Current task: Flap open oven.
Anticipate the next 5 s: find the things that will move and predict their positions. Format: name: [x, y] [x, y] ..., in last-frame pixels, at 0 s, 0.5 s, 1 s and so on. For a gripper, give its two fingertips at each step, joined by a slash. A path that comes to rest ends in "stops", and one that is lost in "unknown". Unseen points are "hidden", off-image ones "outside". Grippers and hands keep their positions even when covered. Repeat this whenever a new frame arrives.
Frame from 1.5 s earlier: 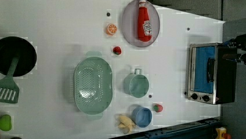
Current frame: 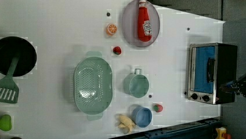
blue oven door with black handle: [204, 69] [204, 69] [204, 69] [204, 69] [204, 69] [203, 69] [202, 69] [197, 69] [188, 69] [183, 69] [183, 69]
black robot gripper: [220, 87]/[222, 90] [223, 78]/[224, 80] [220, 72]/[221, 74] [216, 72]/[218, 73] [212, 70]/[214, 72] [208, 69]/[210, 70] [204, 68]/[206, 70] [194, 68]/[196, 69] [179, 69]/[182, 71] [172, 71]/[175, 72] [172, 68]/[176, 70]

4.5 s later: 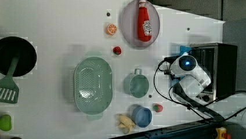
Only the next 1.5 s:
black robot gripper: [172, 71]/[175, 72] [172, 69]/[176, 70] [178, 59]/[181, 61] [195, 49]/[197, 53]

